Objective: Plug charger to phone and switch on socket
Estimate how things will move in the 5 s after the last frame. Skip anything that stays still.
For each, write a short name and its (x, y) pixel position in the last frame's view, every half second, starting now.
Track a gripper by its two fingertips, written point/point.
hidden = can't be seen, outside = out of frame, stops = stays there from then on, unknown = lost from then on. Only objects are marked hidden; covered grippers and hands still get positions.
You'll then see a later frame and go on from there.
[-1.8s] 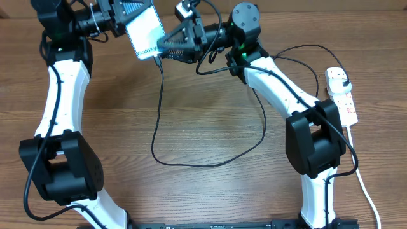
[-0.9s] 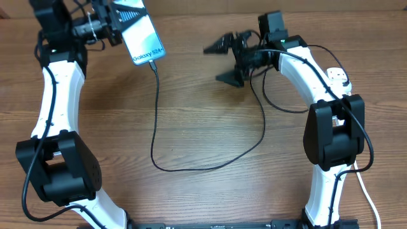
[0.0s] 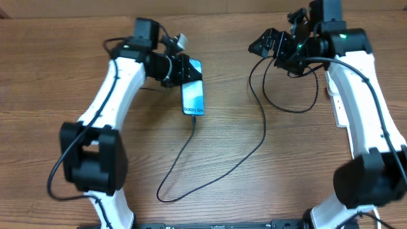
Galaxy smartphone with blue screen: (192, 87) (202, 103) (198, 104) (198, 106) (199, 108) (200, 110) stops
robot's left gripper: (200, 78)/(201, 78) (208, 94)/(208, 94) (200, 94)/(200, 94) (200, 95)/(200, 95) (202, 98)/(203, 98) (203, 101)/(203, 101) (201, 102)/(205, 101) stops

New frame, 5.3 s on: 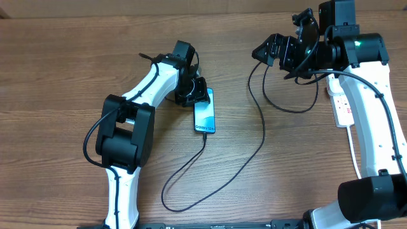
robot's left gripper: (198, 104)/(209, 101) (196, 104)/(212, 99) (178, 109)/(205, 104) (150, 85)/(185, 88) (135, 89)/(174, 94) stops
robot's right gripper: (255, 57)/(280, 65) (255, 57)/(280, 66) (255, 57)/(280, 66) (256, 58)/(282, 67) (256, 60)/(282, 69) (289, 59)/(315, 71) (365, 53)/(391, 71) (356, 66)/(377, 85) (340, 77)/(359, 94) (330, 78)/(349, 93) (331, 78)/(350, 92)

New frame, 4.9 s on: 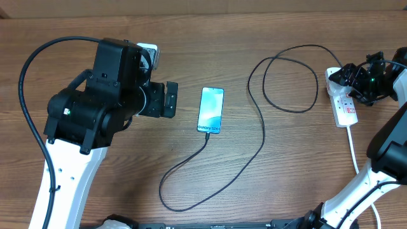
robot's right gripper: (331, 78)/(350, 92) (331, 79)/(350, 93) (331, 78)/(350, 92) (330, 79)/(349, 92) (329, 79)/(348, 93) (329, 79)/(348, 93) (327, 79)/(345, 93) (327, 80)/(345, 94) (338, 78)/(358, 96) (362, 63)/(387, 82) (374, 62)/(405, 82)

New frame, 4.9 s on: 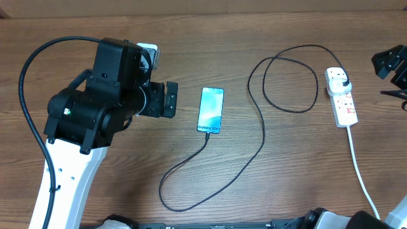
robot's left gripper: (136, 89)/(175, 94) (136, 89)/(175, 94) (136, 89)/(175, 94) (136, 89)/(174, 94) (122, 91)/(164, 97) (104, 99)/(147, 107) (102, 121)/(144, 129) (119, 130)/(153, 136) stops

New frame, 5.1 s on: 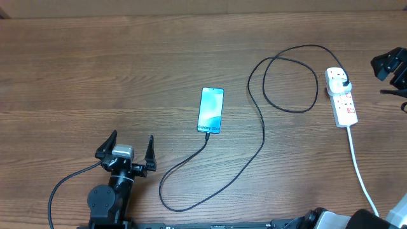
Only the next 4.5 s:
robot's right gripper: (375, 63)/(406, 83) (351, 36)/(395, 39) (300, 76)/(339, 67) (285, 120)/(319, 110) (285, 129)/(316, 125) (295, 128)/(329, 127) stops

